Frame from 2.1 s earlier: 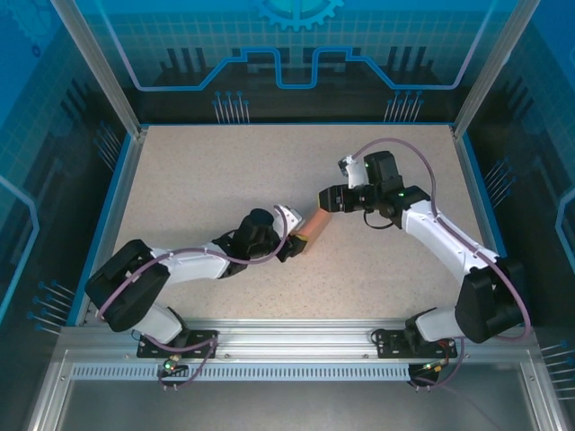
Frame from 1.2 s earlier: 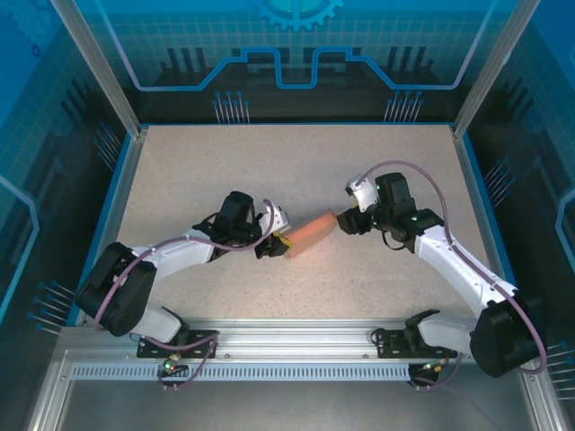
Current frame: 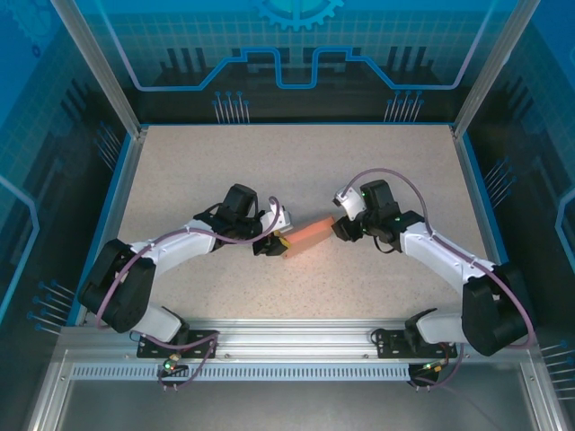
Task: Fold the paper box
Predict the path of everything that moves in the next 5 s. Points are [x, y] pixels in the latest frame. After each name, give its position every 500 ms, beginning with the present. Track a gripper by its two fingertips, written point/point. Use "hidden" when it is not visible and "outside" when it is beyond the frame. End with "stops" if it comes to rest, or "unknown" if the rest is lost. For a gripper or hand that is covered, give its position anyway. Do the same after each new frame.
robot's right gripper: [335, 225]/[344, 218] [335, 218]/[338, 215] [332, 219]/[334, 217] [329, 220]/[333, 216] [328, 219]/[332, 216] [326, 214]/[333, 209] [329, 214]/[331, 212] stops

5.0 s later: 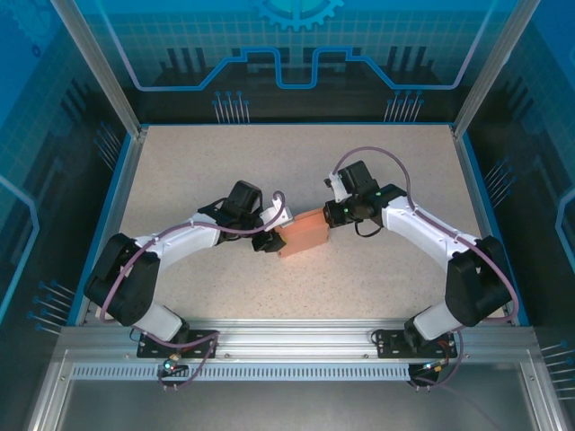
robot's left gripper: [280, 229]/[285, 242] [280, 228]/[285, 241] [283, 222]/[288, 235] [284, 209]/[293, 228] [268, 202]/[284, 214] [265, 216]/[275, 222] [270, 216]/[276, 219] [272, 217]/[274, 218] [275, 216]/[275, 216] [277, 214]/[277, 214] [279, 215]/[279, 215]

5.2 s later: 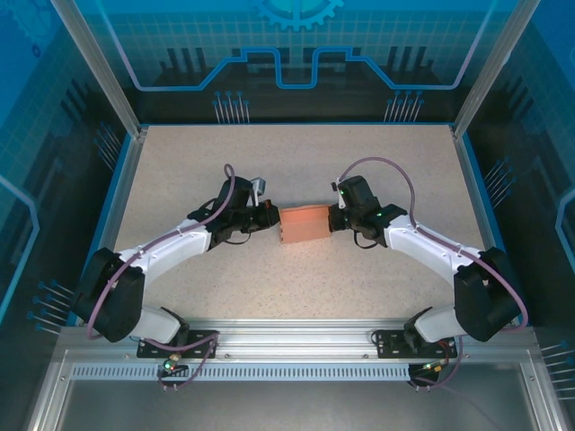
robot's left gripper: [279, 216]/[279, 216] [279, 216]/[279, 216] [277, 215]/[278, 215] [276, 215]/[276, 215] [274, 219]/[274, 219] [269, 225]/[275, 226] [258, 219]/[275, 220] [263, 222]/[277, 217] [266, 225]/[278, 220] stops
robot's right gripper: [333, 213]/[333, 213] [333, 215]/[333, 215] [332, 216]/[332, 216] [331, 216]/[331, 216] [331, 216]/[331, 216] [330, 217]/[330, 217] [329, 218]/[330, 218] [330, 218]/[330, 218] [329, 218]/[330, 218] [328, 222]/[337, 219] [327, 203]/[341, 199]

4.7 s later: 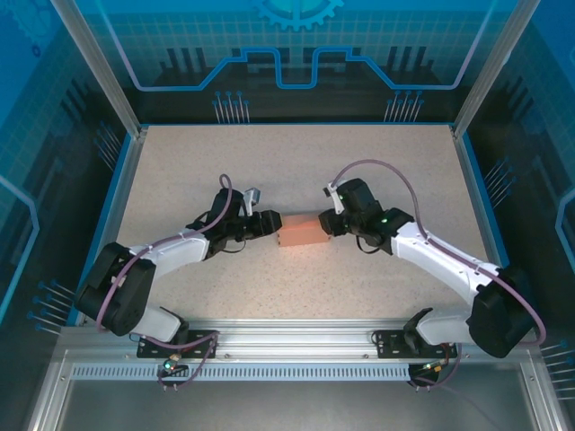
salmon pink paper box: [304, 229] [305, 229] [305, 229] [305, 230] [306, 229] [306, 221] [302, 189] [301, 190] [300, 201] stops
robot's left gripper: [270, 226]/[281, 222] [270, 226]/[282, 223] [270, 227]/[282, 223] [273, 226]/[283, 223] [274, 225]/[284, 223] [280, 216]/[287, 213] [276, 169]/[284, 165] [276, 191]/[286, 189] [273, 210]/[287, 208] [244, 188]/[267, 187] [191, 203]/[223, 200]
robot's right gripper: [325, 217]/[337, 212] [328, 206]/[341, 205] [326, 218]/[335, 218] [326, 218]/[334, 218] [325, 216]/[336, 217] [325, 212]/[334, 213] [318, 170]/[327, 171] [318, 190]/[328, 190] [320, 211]/[332, 211] [346, 185]/[370, 179] [374, 201]/[408, 196]

